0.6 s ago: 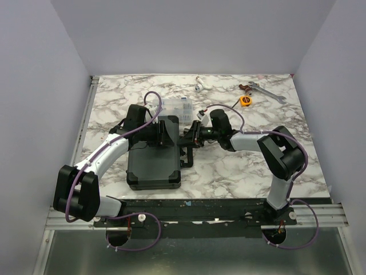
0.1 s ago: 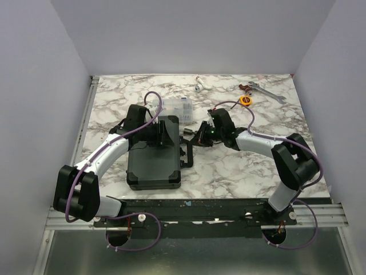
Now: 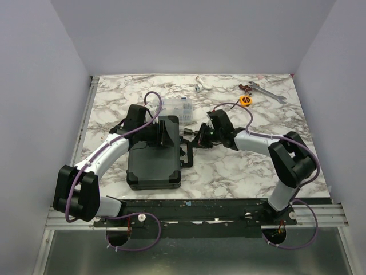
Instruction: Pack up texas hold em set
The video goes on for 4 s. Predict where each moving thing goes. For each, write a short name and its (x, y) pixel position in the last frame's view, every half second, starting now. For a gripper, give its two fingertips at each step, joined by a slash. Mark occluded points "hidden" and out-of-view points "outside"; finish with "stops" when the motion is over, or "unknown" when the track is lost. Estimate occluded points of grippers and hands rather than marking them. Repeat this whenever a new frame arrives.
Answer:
robot's left gripper: (168, 144)/(173, 144) (168, 144)/(173, 144) (168, 144)/(173, 144) (168, 144)/(173, 144) (168, 144)/(173, 144) (167, 145)/(172, 144) (155, 132)/(165, 135) (118, 115)/(139, 122) (89, 118)/(116, 124)
robot's right gripper: (189, 146)/(189, 146) (186, 151)/(186, 151) (185, 152)/(185, 152) (182, 156)/(182, 156) (181, 156)/(181, 156) (186, 151)/(186, 151) (226, 126)/(229, 126) (262, 112)/(284, 118) (278, 111)/(302, 118)

